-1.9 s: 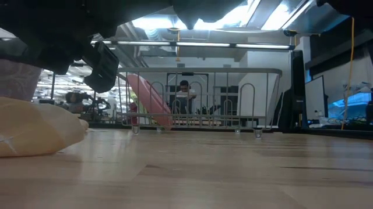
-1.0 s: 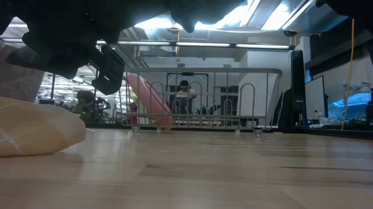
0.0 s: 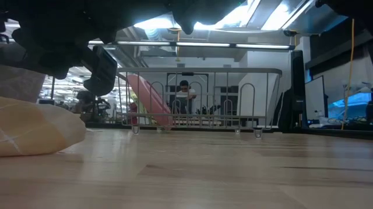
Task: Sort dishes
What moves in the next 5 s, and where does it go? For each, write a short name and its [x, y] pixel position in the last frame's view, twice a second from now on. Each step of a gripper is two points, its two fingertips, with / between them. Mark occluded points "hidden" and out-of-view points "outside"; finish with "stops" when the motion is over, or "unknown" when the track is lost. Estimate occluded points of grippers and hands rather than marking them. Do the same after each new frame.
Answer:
pink floral mug: [13, 76] [14, 76] [16, 76] [25, 75] [26, 75] [27, 73] [29, 60] [51, 37] [126, 7] [228, 5] [287, 36]
robot's right gripper: outside outside outside outside outside outside outside [17, 9]/[29, 17] outside outside [288, 14]/[292, 16]

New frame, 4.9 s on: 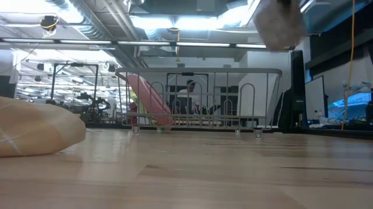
pink floral mug: [280, 26] [309, 73] [309, 110] [316, 114] [320, 117] [321, 115] [321, 119] stops
robot's right gripper: [279, 1]/[283, 3] [307, 60]/[311, 62] [307, 92]/[311, 94] [319, 111]/[328, 115] [321, 119]/[333, 124] [321, 118]/[334, 123] [324, 100]/[337, 104] [346, 91]/[363, 96] [310, 42]/[322, 58] [294, 17]/[303, 38] [293, 38]/[303, 58]

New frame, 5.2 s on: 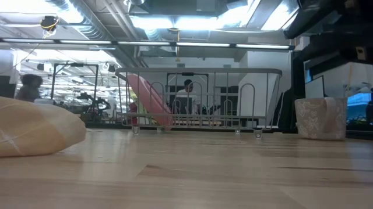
light pink plate: hidden hidden hidden [10, 102] [10, 102] [10, 102] [3, 96] [0, 102] [0, 104] [0, 101] [0, 101]
yellow checked towel: [29, 127] [29, 127] [26, 127] [23, 128] [22, 128] stops
robot's right gripper: [287, 39]/[297, 60] [288, 51]/[299, 74] [287, 52]/[298, 74] [287, 52]/[298, 75] [284, 52]/[295, 74] [284, 52]/[295, 74] [284, 52]/[295, 74] [284, 52]/[295, 74] [284, 52]/[295, 74] [281, 51]/[292, 73] [280, 51]/[291, 73]

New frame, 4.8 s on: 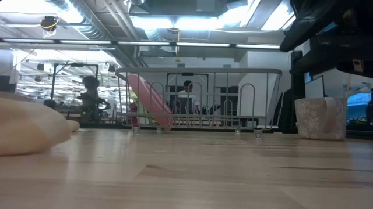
light pink plate: [0, 99] [0, 103] [0, 102] [3, 95] [26, 58] [72, 36] [118, 13] [161, 5] [178, 35] [170, 69] [167, 80]
robot's left gripper: outside outside outside outside outside outside outside outside [178, 9]/[178, 9] [167, 40]/[167, 40] [164, 52]/[164, 51]
robot's right gripper: [281, 51]/[292, 73] [280, 51]/[291, 73] [280, 51]/[291, 73] [280, 51]/[290, 73] [280, 51]/[291, 73] [280, 51]/[290, 72] [279, 51]/[289, 72] [277, 51]/[287, 71] [277, 51]/[286, 71] stops

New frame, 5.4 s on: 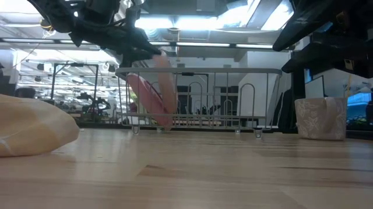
light pink plate: [166, 84] [160, 90] [159, 95] [160, 100] stops
yellow checked towel: [24, 125] [24, 125] [24, 125] [24, 125] [24, 125] [24, 125] [24, 125] [24, 125] [23, 125] [32, 125] [40, 124]
robot's left gripper: [161, 59]/[162, 56] [157, 64]/[159, 58] [141, 66]/[143, 60] [139, 63]/[141, 58] [130, 22]/[127, 13] outside outside outside outside outside outside
robot's right gripper: [274, 51]/[283, 71] [275, 51]/[285, 71] [275, 51]/[285, 71] [275, 51]/[284, 71] [275, 52]/[285, 72] [263, 35]/[272, 57] [255, 19]/[264, 44] stops

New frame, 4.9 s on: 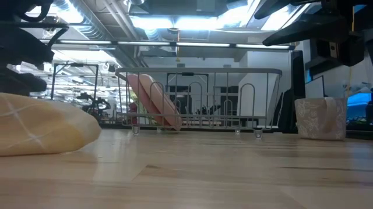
yellow checked towel: [39, 124] [44, 122] [51, 107] [61, 108] [64, 114] stops
robot's left gripper: outside outside [7, 89]/[7, 89] [56, 84]/[56, 84] [57, 106]/[55, 109] [59, 94]/[56, 100] [18, 72]/[11, 69] outside outside outside outside
robot's right gripper: [255, 20]/[264, 44] [255, 20]/[264, 44] [255, 19]/[264, 44] [255, 19]/[264, 44] [255, 19]/[264, 44] [255, 19]/[264, 44] [236, 25]/[245, 48] [201, 58]/[211, 83] [179, 22]/[190, 53] [179, 20]/[190, 52] [181, 25]/[192, 56]

